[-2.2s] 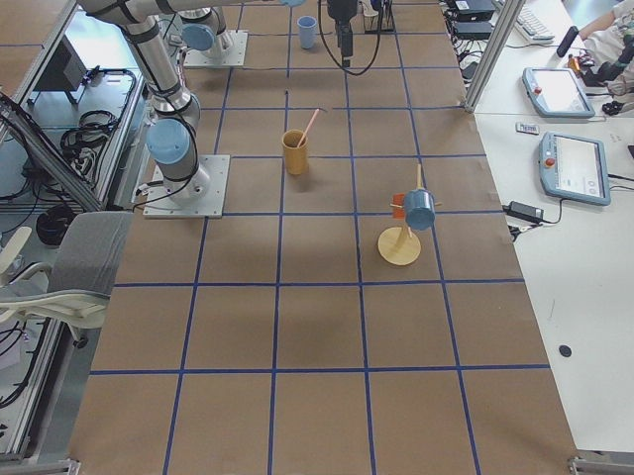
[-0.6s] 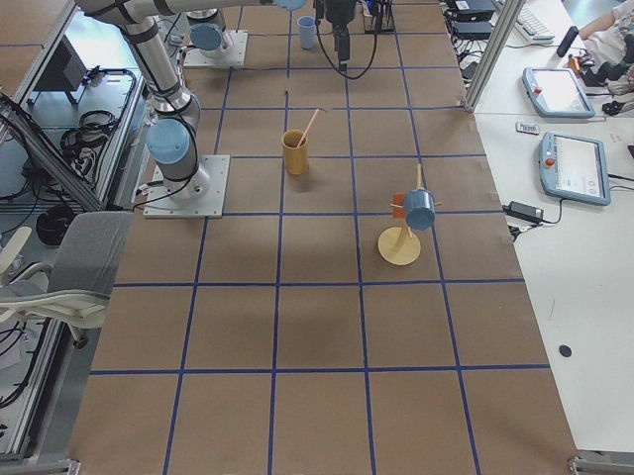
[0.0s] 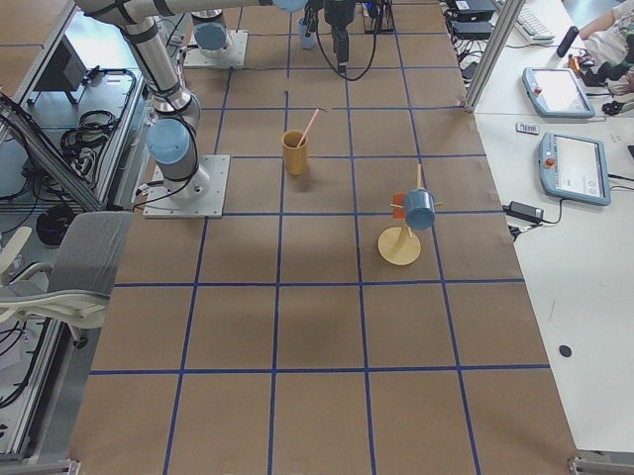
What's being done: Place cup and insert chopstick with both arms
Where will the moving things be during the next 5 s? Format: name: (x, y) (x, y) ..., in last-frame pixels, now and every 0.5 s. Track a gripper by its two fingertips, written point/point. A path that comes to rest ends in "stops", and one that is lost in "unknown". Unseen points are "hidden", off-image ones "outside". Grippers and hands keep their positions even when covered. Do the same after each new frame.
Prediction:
light blue cup: (306, 32) hidden hidden hidden (298, 90) (299, 93) (300, 96) stops
pink chopstick: (305, 134) (305, 134) (305, 134) (305, 134) (305, 134) (305, 134) (305, 134) (305, 133) (305, 132) (310, 110) (316, 76)
right gripper: (342, 74)/(342, 70) (335, 92)/(335, 87) (329, 107)/(329, 102) (324, 118)/(324, 112) (319, 127)/(320, 122) (317, 125)/(318, 120) (315, 123)/(317, 119) (313, 120)/(315, 117) (316, 114)/(318, 111) (321, 88)/(324, 85) (324, 52)/(327, 50)
left gripper: (306, 36)/(309, 33) outside outside outside (300, 90)/(303, 86) (301, 92)/(304, 88) (302, 93)/(305, 89) (302, 94)/(305, 90) outside outside outside

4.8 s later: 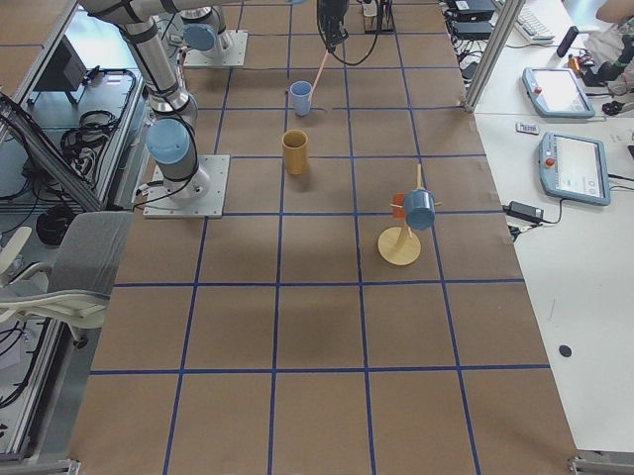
pink chopstick: (318, 76) (311, 76) (304, 76) (304, 80) (305, 84) (307, 86) stops
right gripper: (327, 52)/(330, 50) (318, 52)/(321, 50) (310, 51)/(313, 49) (309, 56)/(312, 54) (311, 62)/(314, 60) (320, 67)/(322, 64) (333, 69)/(335, 66) (347, 72)/(347, 67) stops

